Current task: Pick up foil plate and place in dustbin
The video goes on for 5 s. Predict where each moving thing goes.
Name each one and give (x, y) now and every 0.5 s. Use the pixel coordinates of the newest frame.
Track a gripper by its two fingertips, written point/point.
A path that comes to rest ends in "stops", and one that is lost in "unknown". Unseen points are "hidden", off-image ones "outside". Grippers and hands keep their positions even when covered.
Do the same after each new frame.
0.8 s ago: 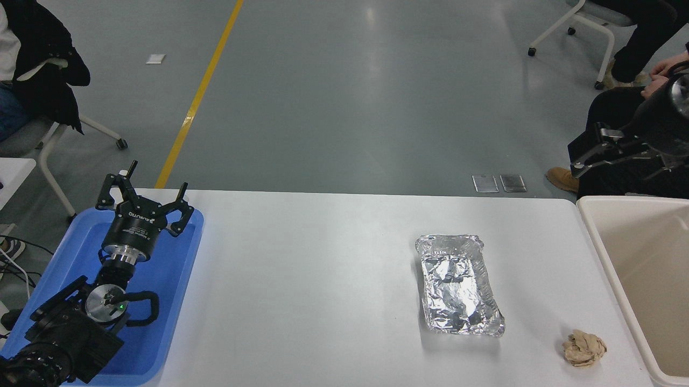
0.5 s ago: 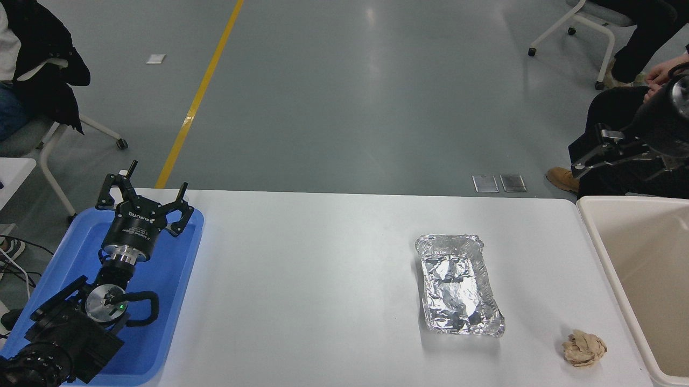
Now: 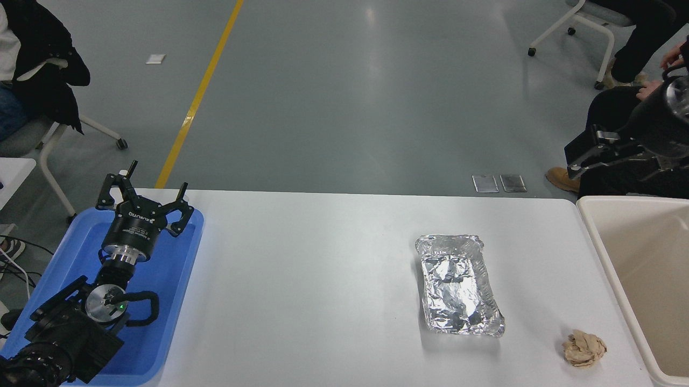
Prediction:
robot's right gripper: (576, 175)/(640, 176) (570, 170)/(632, 172) (575, 164)/(637, 169) (580, 160)/(642, 165) (552, 194)/(610, 196) (498, 228)/(545, 226) (476, 261)/(520, 258) (480, 278)/(523, 277) (478, 288)/(516, 288) (487, 285)/(487, 285) (488, 277)/(488, 277)

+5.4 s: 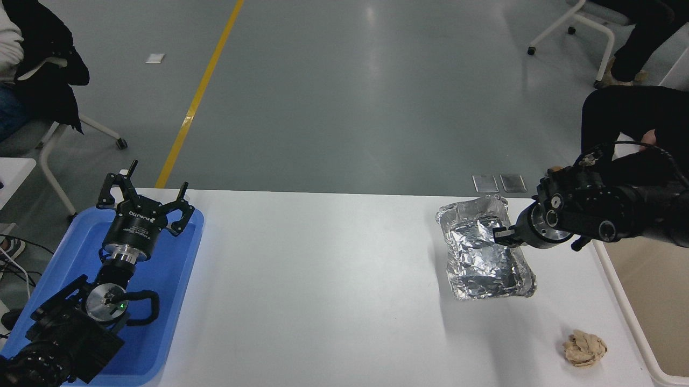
foil tray: (483, 248) (540, 186) (569, 148) (592, 147) (624, 160) (688, 162) (688, 199) (688, 239) (684, 274) hidden hidden
robot's right gripper: (517, 242)/(517, 242) (579, 183)/(579, 183) (611, 141)/(611, 141) (612, 138)/(612, 138) (659, 160)/(659, 160) outside outside outside outside outside (621, 155)/(673, 170)

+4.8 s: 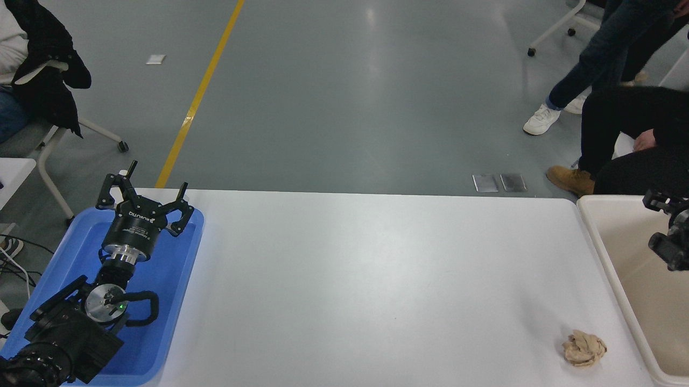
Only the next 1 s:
robot's right gripper: (662, 189)/outside (585, 129)/(639, 138) (582, 167)/(645, 169)

